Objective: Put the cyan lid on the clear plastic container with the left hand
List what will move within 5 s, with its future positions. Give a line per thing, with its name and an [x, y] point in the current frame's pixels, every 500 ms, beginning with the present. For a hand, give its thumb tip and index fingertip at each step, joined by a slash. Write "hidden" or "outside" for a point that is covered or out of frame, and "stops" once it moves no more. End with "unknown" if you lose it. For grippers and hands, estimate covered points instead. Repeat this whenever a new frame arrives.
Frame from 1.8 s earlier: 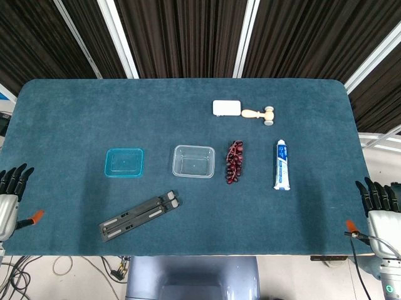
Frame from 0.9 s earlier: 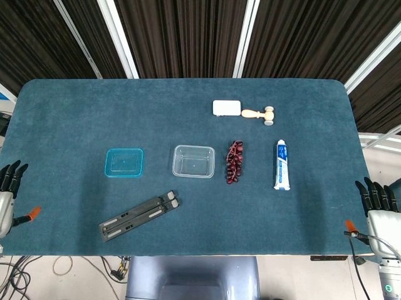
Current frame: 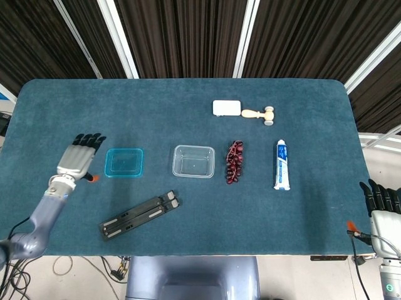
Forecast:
cyan plastic lid: [124, 163] [124, 163] [124, 163] [124, 163] [124, 162] [122, 158] [137, 152] [172, 151] [190, 157] [194, 160] [196, 162]
left robot hand: [98, 177]/[105, 137] [111, 178]/[119, 140] [122, 179]/[130, 142] [122, 180]/[131, 144] [122, 179]/[130, 142] [120, 175]/[128, 138] [133, 169]/[141, 131] [167, 170]/[178, 131] [185, 174]/[196, 136] [189, 178]/[201, 140] [190, 179]/[203, 141]
right robot hand: [349, 221]/[360, 182] [350, 221]/[362, 182] [350, 221]/[363, 182] [351, 221]/[363, 182] [351, 221]/[364, 182] [351, 221]/[365, 182] [352, 221]/[366, 182] stops

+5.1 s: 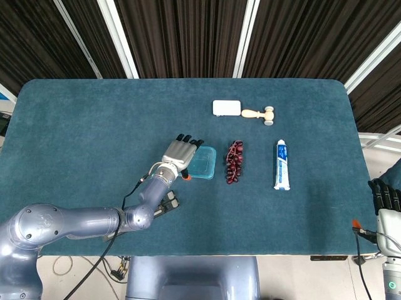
left robot hand: [190, 179]/[203, 141] [189, 179]/[202, 141] [189, 178]/[202, 141] [190, 179]/[201, 141] [189, 179]/[200, 141] [189, 179]/[200, 142] [189, 180]/[200, 142] [189, 181]/[200, 142] [186, 181]/[200, 143] [184, 181]/[198, 142] [181, 178]/[196, 143]

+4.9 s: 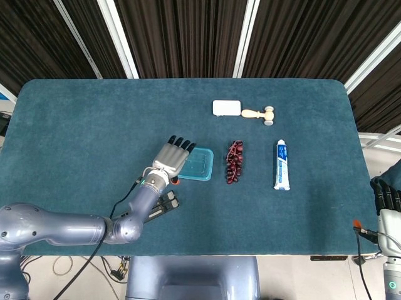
left robot hand: [179, 182]/[195, 144] [191, 158]/[200, 141] [197, 153]/[200, 147] [199, 153]/[201, 150] [203, 153]/[205, 150] [204, 153]/[206, 151] [205, 155]/[207, 152] [212, 156]/[212, 153] [210, 157]/[211, 154] stops

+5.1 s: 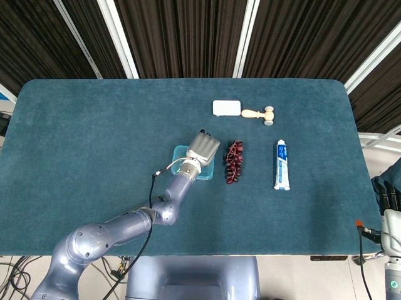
left robot hand: [209, 159]/[212, 155] [209, 160]/[213, 156] [210, 161]/[213, 157] [210, 162]/[216, 157] [209, 163]/[217, 154] [200, 178]/[210, 167] [200, 182]/[210, 171] [200, 186]/[211, 173] [203, 186]/[213, 175] [204, 186]/[214, 176] [201, 185]/[212, 174]

